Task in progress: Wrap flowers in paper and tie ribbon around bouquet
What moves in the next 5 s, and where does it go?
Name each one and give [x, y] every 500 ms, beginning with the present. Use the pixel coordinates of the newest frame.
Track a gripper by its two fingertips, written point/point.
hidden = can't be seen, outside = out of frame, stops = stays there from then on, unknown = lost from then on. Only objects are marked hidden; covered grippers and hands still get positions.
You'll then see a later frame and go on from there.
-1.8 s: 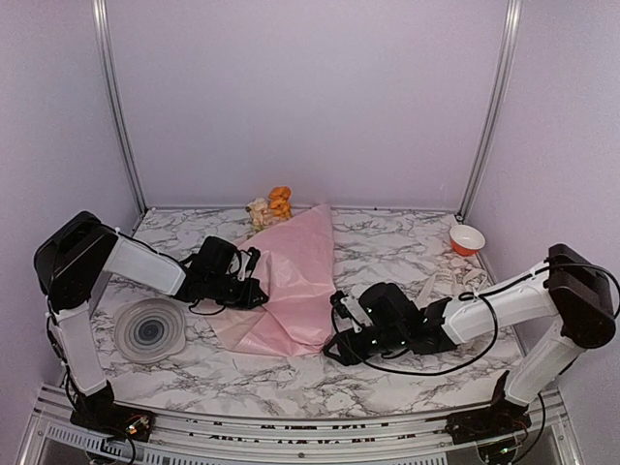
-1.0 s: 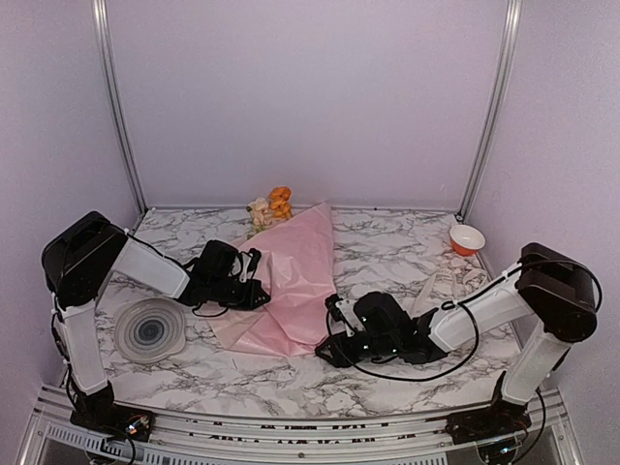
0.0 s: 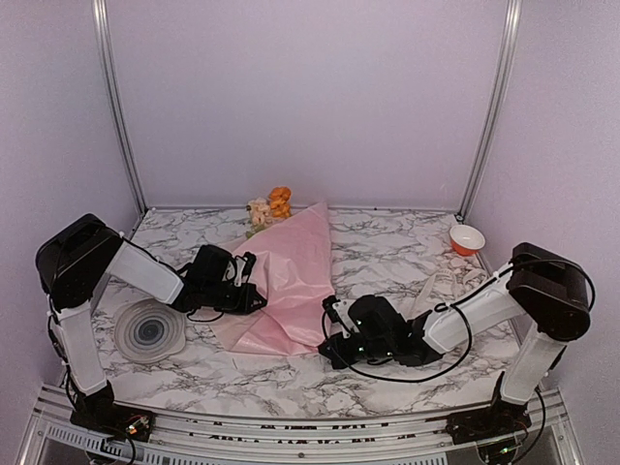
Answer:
robot's left gripper: [265, 303]/[265, 303] [270, 301]/[270, 301] [273, 301]/[273, 301] [277, 289]/[277, 289] [275, 287]/[275, 287] [263, 321]/[263, 321] [265, 318]/[265, 318] [267, 316]/[267, 316] [255, 296]/[270, 299] [297, 294]/[312, 301] [300, 298]/[311, 301]
robot's right gripper: [321, 349]/[321, 349] [345, 345]/[345, 345] [354, 345]/[354, 345] [355, 344]/[355, 344] [355, 345]/[355, 345] [354, 347]/[354, 347] [346, 331]/[352, 326] [330, 340]/[332, 339] [330, 341]/[331, 340] [326, 344]/[327, 344] [320, 348]/[321, 348]

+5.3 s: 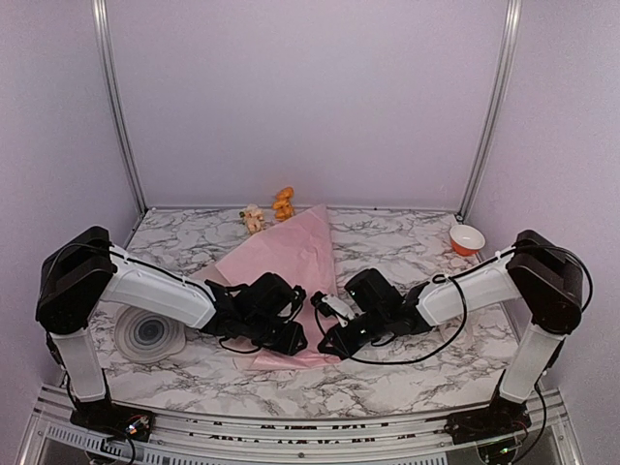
pink wrapping paper: [279, 292] [279, 292] [279, 293] [279, 293] [276, 294] [273, 295] [273, 295] [275, 295] [279, 293] [290, 286] [297, 283]
robot's left gripper: [295, 344]/[305, 347] [293, 346]/[303, 348] [292, 345]/[301, 347] [291, 344]/[301, 347] [282, 346]/[293, 351] [253, 376]/[264, 380] [209, 355]/[235, 352] [217, 341]/[238, 328] [239, 334]/[239, 334] [282, 298]/[282, 298] [308, 301]/[308, 301]
robot's right gripper: [319, 350]/[320, 350] [339, 359]/[339, 359] [341, 332]/[352, 328] [323, 303]/[326, 302] [310, 343]/[310, 343] [303, 349]/[303, 349] stops

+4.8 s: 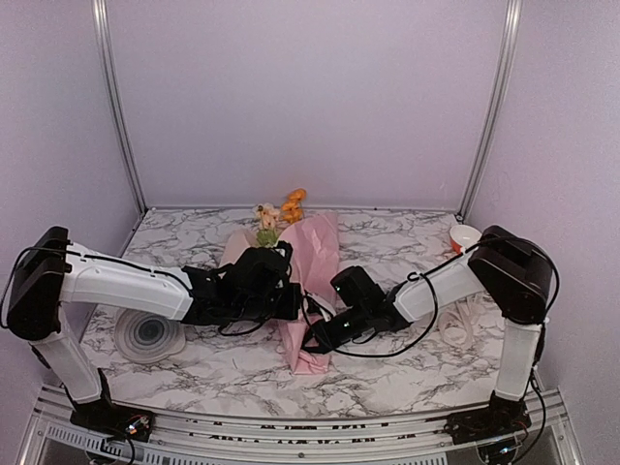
pink wrapping paper: [295, 283] [298, 284] [299, 284] [298, 283] [302, 284] [304, 285] stops
robot's left gripper: [301, 299]/[301, 299] [302, 317]/[302, 317] [288, 324]/[288, 324] [294, 304]/[294, 304] [308, 307]/[308, 307] [311, 313]/[311, 313] [311, 311]/[311, 311] [311, 311]/[311, 311] [301, 302]/[319, 312] [225, 292]/[250, 292] [219, 307]/[241, 295]
robot's right gripper: [299, 350]/[299, 350] [316, 338]/[316, 338] [291, 312]/[291, 312] [286, 323]/[286, 323] [305, 316]/[305, 316] [319, 277]/[322, 278] [326, 339]/[336, 334] [315, 343]/[321, 339] [329, 337]/[329, 337] stops

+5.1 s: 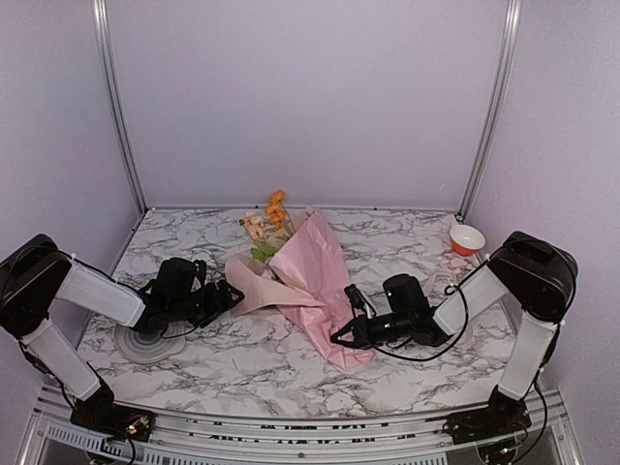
pink wrapping paper: [307, 289] [306, 289] [309, 289] [310, 289] [309, 289] [310, 289] [309, 289] [307, 289] [310, 287] [314, 284] [322, 282]
bunch of orange and peach flowers: [292, 259] [292, 259] [292, 259] [292, 259] [292, 259] [292, 259] [292, 259] [292, 259] [292, 259] [297, 257] [308, 255]
robot's left gripper: [224, 309]/[243, 295] [225, 310]/[242, 292] [232, 300]/[246, 285] [250, 294]/[253, 288] [239, 311]/[249, 298] [232, 281]/[248, 267] [229, 292]/[242, 277] [231, 290]/[235, 275] [241, 291]/[241, 291] [269, 225]/[269, 225] [308, 216]/[308, 216]

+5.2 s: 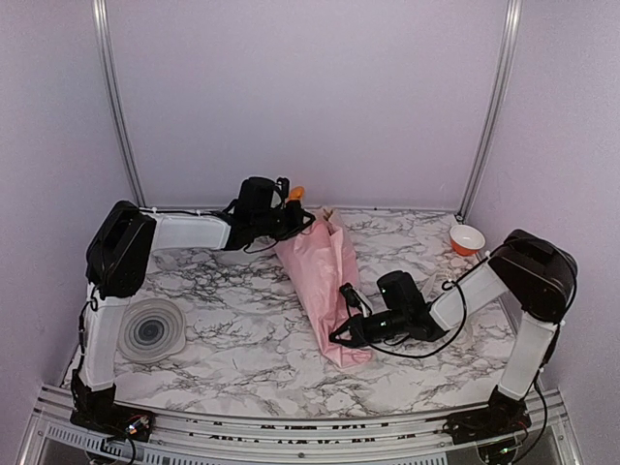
robot's left gripper: [312, 219]/[312, 219] [311, 228]/[311, 228] [313, 233]/[313, 233] [332, 229]/[332, 229] [343, 234]/[343, 234] [340, 244]/[340, 244] [340, 244]/[340, 244] [340, 244]/[340, 244] [338, 244]/[338, 244] stops
robot's right gripper: [330, 340]/[330, 340] [335, 326]/[343, 326] [354, 270]/[355, 270] [322, 293]/[322, 293] [328, 294]/[328, 294] [345, 278]/[347, 279] [347, 267]/[359, 270] [329, 264]/[341, 269] [326, 261]/[329, 263] [333, 266]/[333, 266] [327, 264]/[333, 270]

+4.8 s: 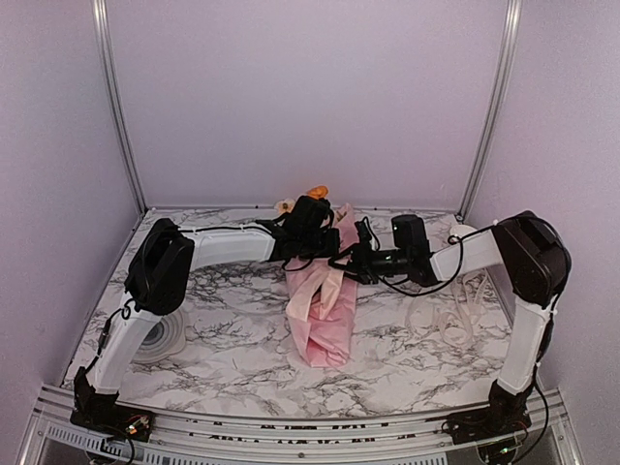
bunch of orange and peach flowers: [316, 253] [316, 253] [316, 253] [316, 253] [315, 253] [314, 255] [314, 257] [313, 258] [305, 260] stops
robot's left gripper: [335, 246]/[335, 246] [333, 248]/[337, 248] [309, 238]/[331, 240] [293, 311]/[316, 315] [316, 319]/[317, 319] [334, 329]/[334, 329] [328, 338]/[328, 338] [335, 342]/[335, 342] [342, 350]/[342, 350] stops
robot's right gripper: [329, 263]/[336, 270] [328, 269]/[328, 269] [328, 272]/[328, 272] [328, 271]/[328, 271] [328, 273]/[328, 273] [332, 276]/[338, 284] [344, 283]/[350, 289] [331, 297]/[331, 297] [333, 287]/[337, 291] [343, 247]/[354, 247] [304, 257]/[316, 237]

